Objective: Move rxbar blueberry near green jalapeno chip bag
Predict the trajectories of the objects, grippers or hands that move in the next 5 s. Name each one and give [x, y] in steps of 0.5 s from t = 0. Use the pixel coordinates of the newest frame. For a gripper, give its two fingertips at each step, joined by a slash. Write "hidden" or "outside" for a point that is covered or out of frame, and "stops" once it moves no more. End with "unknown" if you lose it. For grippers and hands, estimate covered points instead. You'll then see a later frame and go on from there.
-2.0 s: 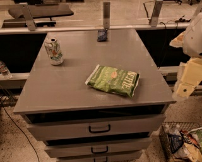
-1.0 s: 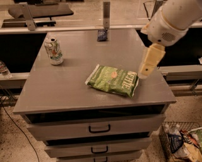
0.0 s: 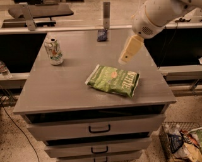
robot gripper with yellow fingers: [121, 63]/[122, 59] [113, 51]/[112, 48] [104, 40]/[103, 37] [98, 34]/[98, 31] [94, 36]/[94, 33] [95, 35]/[95, 32] [95, 34]/[95, 31] [91, 37]/[92, 34] [93, 38]/[93, 34] [97, 39]/[98, 34] [102, 41]/[101, 35]

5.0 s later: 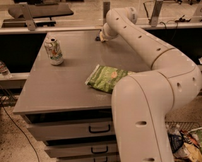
dark blue rxbar: [101, 36] [103, 36] [105, 34] [111, 42] [117, 50] [125, 58] [135, 65] [142, 68] [144, 70] [145, 71] [145, 71]
robot gripper with yellow fingers: [102, 41]/[101, 35] [105, 40]/[104, 36] [106, 36]/[106, 33] [113, 43]/[113, 41] [120, 51]/[119, 48] [128, 59]/[128, 56] [140, 66]/[139, 64] [147, 70]/[146, 67] [148, 73]/[148, 70] stops

